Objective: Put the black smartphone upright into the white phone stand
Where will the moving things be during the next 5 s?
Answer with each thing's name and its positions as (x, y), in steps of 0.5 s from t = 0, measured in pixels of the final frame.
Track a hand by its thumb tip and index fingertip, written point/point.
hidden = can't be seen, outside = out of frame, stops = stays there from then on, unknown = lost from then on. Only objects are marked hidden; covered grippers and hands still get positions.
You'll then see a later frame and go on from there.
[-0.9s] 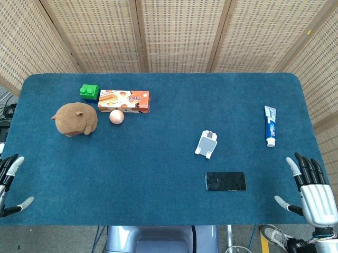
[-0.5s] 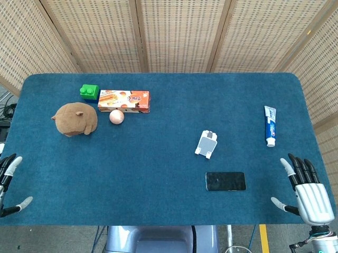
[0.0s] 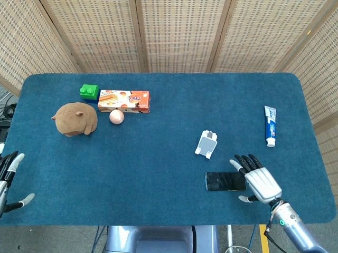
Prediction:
black smartphone: (226, 181) (226, 181) (226, 181) (225, 181) (223, 183) (224, 174) (218, 142) (214, 142) (215, 144) (213, 147) (212, 144)
right robot hand: (239, 197)/(230, 161) (231, 196)/(223, 164) (229, 194)/(222, 167) (228, 192)/(223, 170) (226, 194)/(221, 172) (229, 184)/(221, 163) (226, 148)/(205, 139) (224, 144)/(204, 137) (227, 146)/(208, 135) (223, 148)/(208, 135) (223, 147)/(205, 133)

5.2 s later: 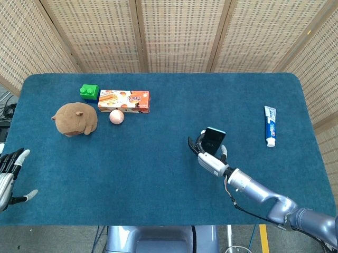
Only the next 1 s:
right robot hand: (223, 146)/(203, 132) (214, 148)/(202, 132) (228, 159)/(216, 138)

